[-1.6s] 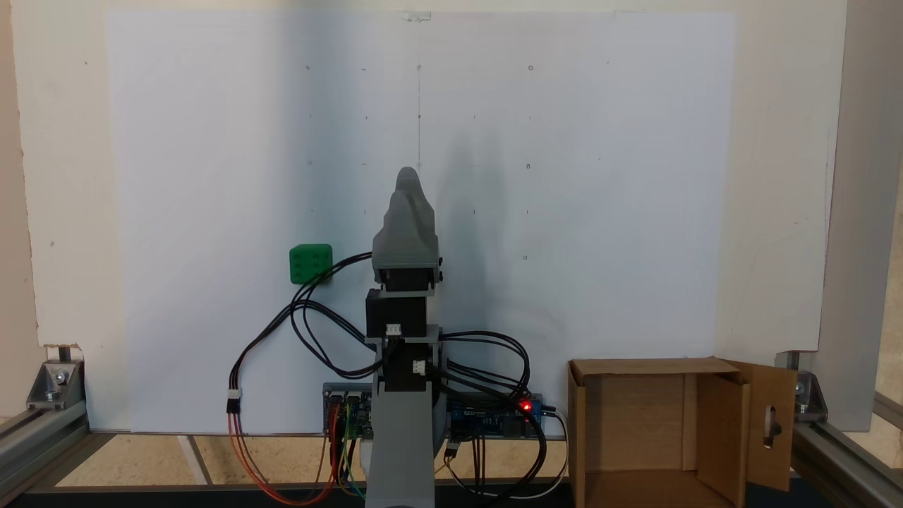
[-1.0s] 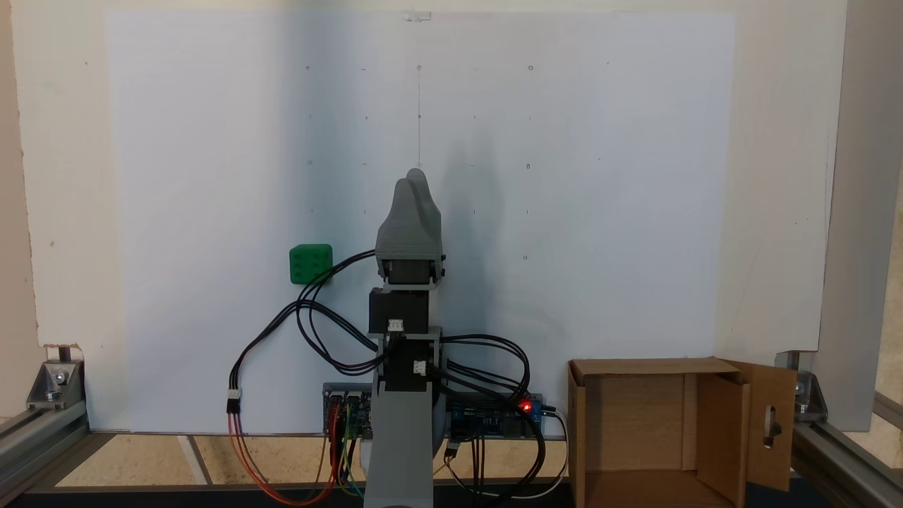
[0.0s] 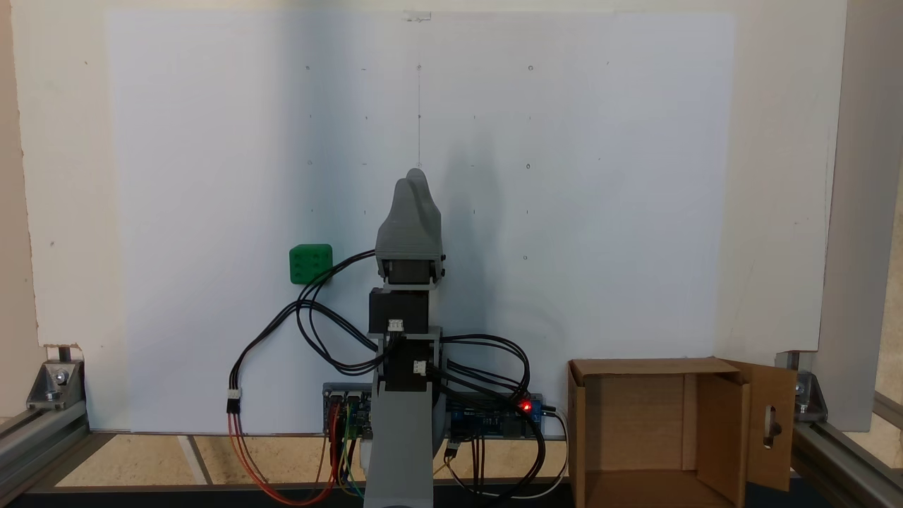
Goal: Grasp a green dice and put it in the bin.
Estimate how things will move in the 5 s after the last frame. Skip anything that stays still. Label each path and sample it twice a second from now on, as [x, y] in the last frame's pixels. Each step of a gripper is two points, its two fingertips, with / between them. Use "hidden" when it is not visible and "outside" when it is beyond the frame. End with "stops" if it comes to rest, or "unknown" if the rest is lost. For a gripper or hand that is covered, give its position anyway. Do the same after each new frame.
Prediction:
grey robot gripper: [404, 179]/[416, 171] [402, 179]/[415, 171] [400, 168]/[411, 162] [387, 141]/[391, 148] [367, 186]/[365, 205] [345, 237]/[343, 270] [302, 237]/[308, 274] [300, 234]/[301, 279] stops

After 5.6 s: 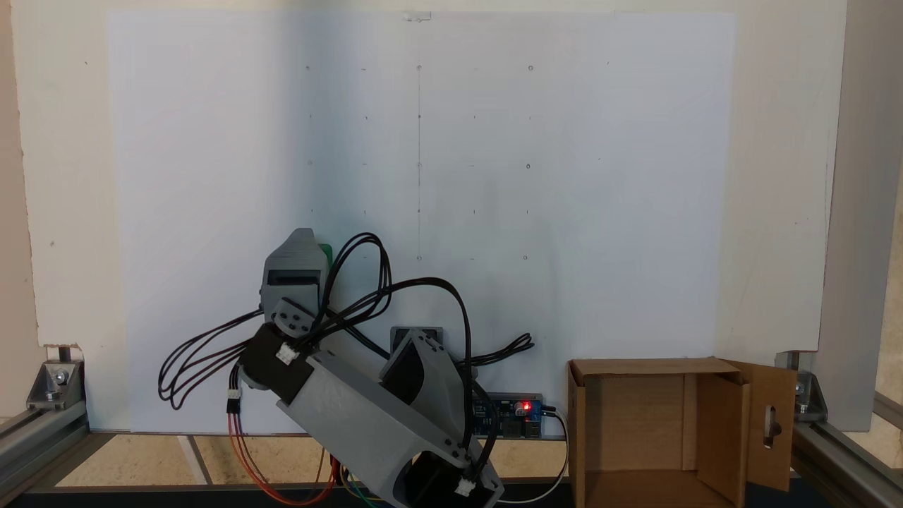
grey robot gripper: [305, 230]/[305, 284] [308, 230]/[306, 284] [310, 228]/[307, 283] [310, 224]/[305, 282] [312, 222]/[306, 282] [313, 220]/[307, 282] [315, 220]/[308, 281] [317, 223]/[308, 281] [316, 235]/[308, 281] [308, 246]/[300, 283] [291, 210]/[281, 246]

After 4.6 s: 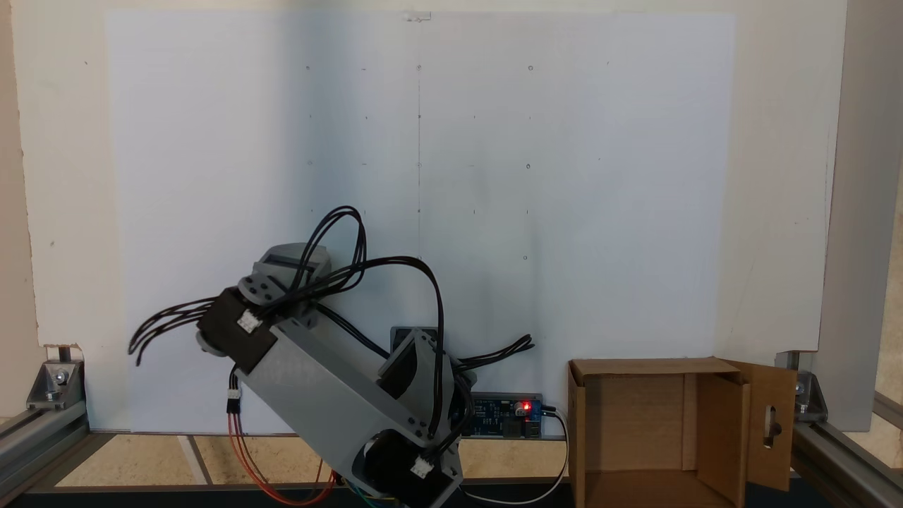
green dice: hidden hidden [413, 181] [617, 282] [642, 372] [667, 412] [664, 415] [659, 422] stops
grey robot gripper: [306, 248]/[298, 284] [288, 200]/[277, 237] [439, 158]/[399, 196] [645, 281]/[597, 294] [669, 372]/[621, 379] [698, 421]/[638, 427] [760, 339]/[681, 367] [729, 178]/[680, 229] [422, 130]/[419, 169] [398, 113]/[401, 133] [404, 137]/[410, 144]

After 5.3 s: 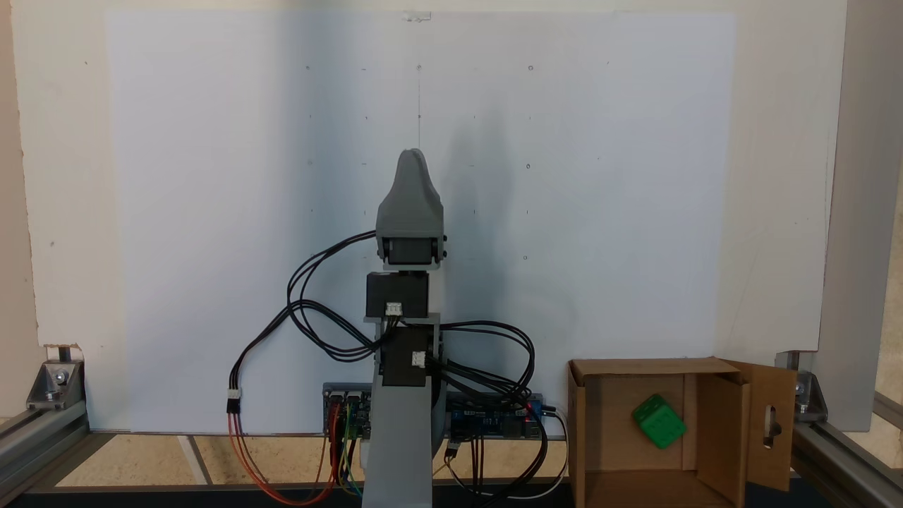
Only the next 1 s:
grey robot gripper: [408, 151]/[416, 151] [405, 193]/[415, 168] [404, 200]/[413, 169]

